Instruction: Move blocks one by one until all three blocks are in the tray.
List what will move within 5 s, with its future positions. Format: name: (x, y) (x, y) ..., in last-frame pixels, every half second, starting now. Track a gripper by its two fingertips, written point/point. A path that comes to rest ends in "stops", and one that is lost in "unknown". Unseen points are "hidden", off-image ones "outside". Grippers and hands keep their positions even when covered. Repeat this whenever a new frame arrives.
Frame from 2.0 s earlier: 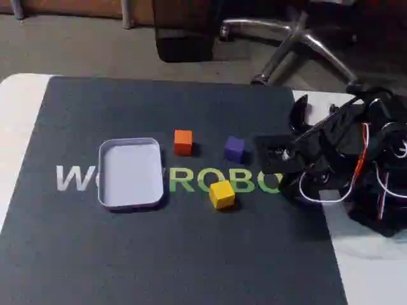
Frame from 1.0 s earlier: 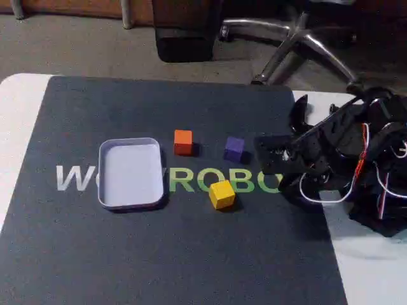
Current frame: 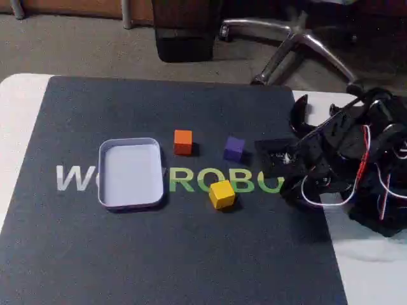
gripper: (282, 195)/(283, 196) (275, 191)/(275, 192) (276, 163)/(276, 164) (298, 145)/(298, 145) (273, 141)/(274, 143) (242, 159)/(243, 166) (235, 159)/(241, 183) (234, 166)/(243, 190) (211, 174)/(219, 199) (211, 175)/(220, 203) (217, 175)/(228, 201)

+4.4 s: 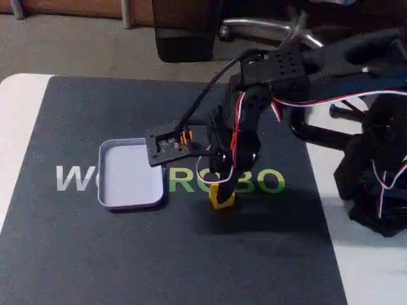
yellow cube: (222, 194) (221, 193) (220, 191) (219, 189) (218, 186) (218, 183) (210, 180) (174, 180) (152, 179) (141, 178) (133, 187)
gripper: (211, 175)/(219, 202) (213, 173)/(224, 200) (220, 179)/(232, 206) (204, 187)/(214, 210) (199, 182)/(205, 201) (211, 179)/(219, 201) (208, 178)/(213, 192) (172, 177)/(172, 192) (152, 175)/(147, 188) (141, 172)/(134, 186) (148, 170)/(139, 195)

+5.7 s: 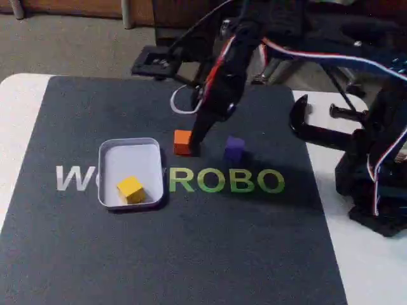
purple cube: (234, 149) (234, 149) (234, 149) (234, 149) (234, 149) (236, 144) (231, 141) (190, 144) (168, 149) (148, 154) (138, 161)
gripper: (196, 126)/(190, 148) (223, 124)/(220, 147) (228, 127)/(225, 151) (234, 130)/(233, 156) (233, 131)/(233, 157) (231, 135)/(231, 156) (226, 135)/(226, 148) (187, 139)/(184, 152) (162, 139)/(154, 150) (148, 144)/(140, 155) (145, 145)/(135, 160)

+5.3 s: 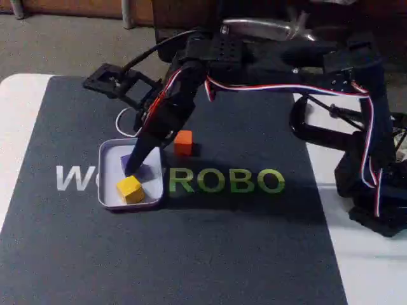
orange cube: (183, 142) (183, 142) (183, 142) (183, 142) (183, 142) (184, 140) (186, 135) (181, 135) (157, 134) (138, 136) (125, 140)
gripper: (146, 144)/(127, 173) (169, 130)/(149, 157) (178, 122)/(158, 148) (196, 119)/(180, 145) (189, 120)/(175, 147) (186, 125)/(176, 149) (186, 126)/(179, 140) (182, 129)/(177, 139) (160, 130)/(153, 141) (131, 123)/(121, 132) (128, 125)/(118, 134)

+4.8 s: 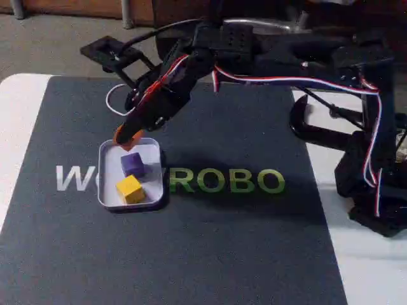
orange cube: (128, 137) (122, 144) (116, 152) stops
gripper: (129, 129)/(119, 138) (128, 126)/(118, 135) (129, 126)/(111, 142) (134, 128)/(116, 145) (143, 113)/(126, 132) (175, 89)/(163, 111) (257, 118)/(257, 119) (276, 158)/(276, 158) (280, 187)/(280, 187) (280, 191)/(280, 191) (280, 191)/(280, 191)

